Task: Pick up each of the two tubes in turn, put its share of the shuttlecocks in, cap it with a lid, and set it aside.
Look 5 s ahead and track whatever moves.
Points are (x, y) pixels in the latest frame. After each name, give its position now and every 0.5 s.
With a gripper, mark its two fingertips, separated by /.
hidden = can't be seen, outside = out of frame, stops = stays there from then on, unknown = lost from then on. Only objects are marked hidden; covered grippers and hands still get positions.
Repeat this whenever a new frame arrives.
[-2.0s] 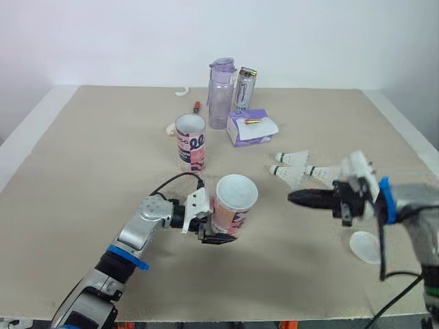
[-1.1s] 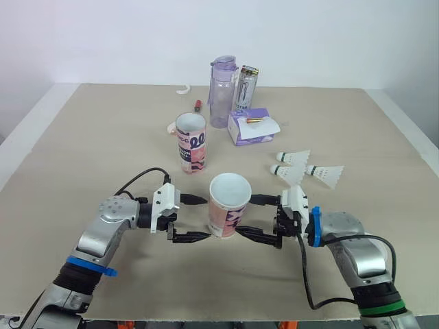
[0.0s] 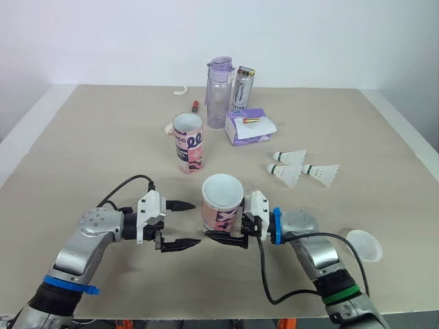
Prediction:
pink tube with cross pattern: (221, 205) (219, 204) (234, 202) (384, 171) (421, 192) (429, 198) (430, 203) (430, 206) (432, 211) stops
left gripper: (196, 206)/(202, 241) (195, 206)/(202, 241) (196, 206)/(202, 240) (209, 212)/(213, 249) (211, 213)/(216, 249) (213, 208)/(219, 245) (217, 206)/(223, 243) (217, 198)/(224, 233) (199, 184)/(213, 210) (167, 170)/(189, 184) (168, 163)/(189, 177)
right gripper: (214, 202)/(204, 233) (209, 200)/(200, 230) (221, 197)/(211, 226) (364, 167)/(336, 182) (415, 183)/(392, 192) (425, 188)/(397, 199) (436, 207)/(404, 212) (427, 230)/(390, 233) (303, 180)/(287, 206) (274, 173)/(265, 200) (274, 169)/(264, 197)

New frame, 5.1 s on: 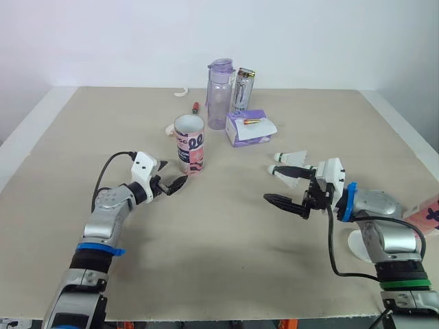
pink tube with navy lettering: (191, 144) (191, 144) (191, 144) (192, 142) (194, 142) (200, 159) (214, 187) (233, 210) (238, 202) stops
left gripper: (168, 162)/(189, 175) (179, 156)/(197, 171) (186, 151)/(203, 166) (192, 147)/(208, 162) (194, 148)/(208, 161) (204, 163)/(210, 181) (214, 188)/(215, 211) (228, 211)/(224, 236) (228, 203)/(223, 226) stops
right gripper: (274, 169)/(263, 196) (271, 168)/(260, 195) (270, 170)/(259, 197) (271, 172)/(259, 200) (273, 173)/(260, 201) (272, 180)/(260, 211) (271, 192)/(262, 228) (272, 206)/(265, 243) (283, 188)/(268, 215) (297, 172)/(275, 182) (287, 171)/(271, 176)

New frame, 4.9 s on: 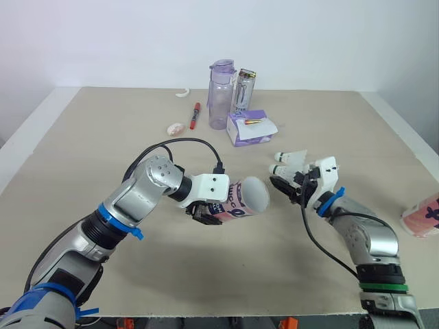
pink tube with navy lettering: (237, 199) (238, 197) (235, 193) (235, 193) (235, 193) stops
white shuttlecock: (287, 173) (287, 164) (275, 180) (250, 186) (246, 188) (246, 188) (246, 188) (246, 188) (246, 186) hidden hidden
white shuttlecock: (322, 173) (324, 174) (320, 172) (321, 172) (320, 171) (320, 171) (320, 171) (327, 162) (285, 160) (258, 177) (249, 184)
right gripper: (287, 171)/(270, 178) (283, 167)/(278, 169) (276, 185)/(272, 193) (290, 174)/(281, 190) (332, 162)/(308, 177) (329, 167)/(305, 177) (318, 170)/(309, 173) (323, 166)/(318, 168) (287, 170)/(284, 174) (270, 169)/(276, 193) (298, 138)/(285, 170)

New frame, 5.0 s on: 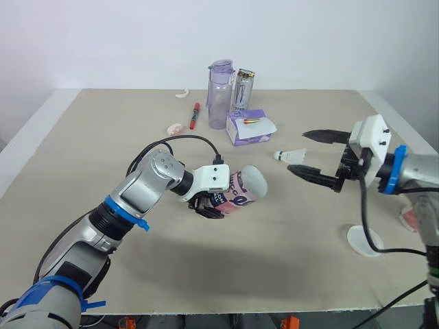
white shuttlecock: (291, 158) (291, 158) (291, 158) (291, 157) (292, 152) (291, 148) (266, 171) (252, 181) stops
right gripper: (302, 134)/(287, 167) (301, 145)/(284, 165) (300, 155)/(282, 163) (286, 154)/(277, 159) (287, 152)/(282, 155) (288, 159)/(285, 163) (274, 170)/(266, 186) (272, 147)/(274, 185) (246, 180)/(248, 184) (256, 175)/(258, 179) (266, 171)/(268, 175)

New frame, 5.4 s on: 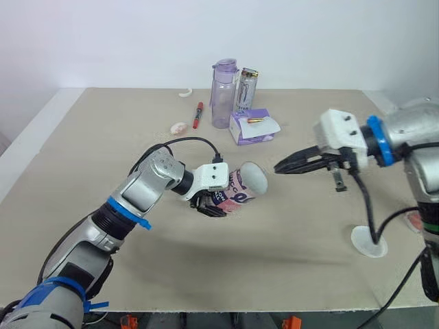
pink tube with cross pattern: (433, 210) (437, 217) (438, 219) hidden (438, 218) (434, 212) (433, 209) hidden hidden hidden hidden
pink tube with navy lettering: (237, 188) (248, 191) (253, 203) (251, 208) (250, 208) (249, 206) (249, 203) (250, 199) stops
white shuttlecock: (249, 182) (252, 181) (256, 194) (254, 199) (253, 199) (251, 197) (252, 193) (253, 190) hidden hidden hidden
round translucent white lid: (369, 241) (375, 245) (378, 247) (376, 245) (375, 244) (366, 234) (318, 177) (263, 185) (257, 181) stops
left gripper: (230, 192)/(227, 215) (250, 194)/(253, 221) (257, 204)/(260, 233) (254, 208)/(256, 238) (254, 208)/(255, 238) (252, 207)/(253, 236) (251, 204)/(252, 233) (252, 199)/(255, 228) stops
right gripper: (274, 167)/(275, 171) (307, 187)/(307, 191) (349, 206)/(347, 217) (370, 214)/(362, 235) (374, 222)/(367, 238) (363, 217)/(361, 223) (310, 157)/(309, 162) (250, 165)/(252, 169) (246, 164)/(247, 169) (247, 165)/(248, 170) (244, 159)/(251, 175)

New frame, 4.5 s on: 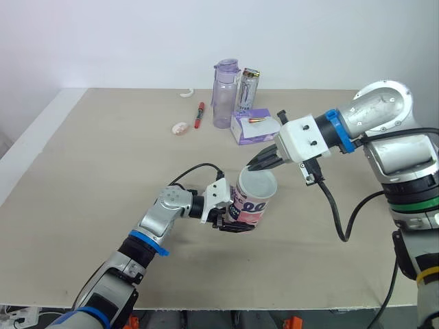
pink tube with navy lettering: (252, 199) (252, 197) (252, 197) (250, 197) (246, 195) (242, 193) (241, 196) (236, 198) (231, 200) (226, 198) (227, 197)
round translucent white lid: (258, 182) (257, 181) (257, 181) (256, 181) (251, 178) (247, 176) (245, 181) (239, 182) (233, 185) (228, 182) (229, 181)
left gripper: (252, 199)/(255, 228) (252, 198)/(255, 227) (252, 198)/(255, 227) (251, 198)/(254, 226) (247, 196)/(249, 224) (242, 195)/(245, 223) (240, 192)/(245, 226) (215, 195)/(219, 228) (208, 197)/(211, 231) stops
right gripper: (247, 165)/(248, 170) (244, 159)/(251, 175) (249, 151)/(254, 168) (251, 179)/(252, 183) (269, 185)/(270, 189) (288, 192)/(288, 195) (282, 200)/(279, 223) (253, 197)/(244, 226) (235, 199)/(224, 228) (223, 197)/(212, 227) (222, 196)/(211, 224)

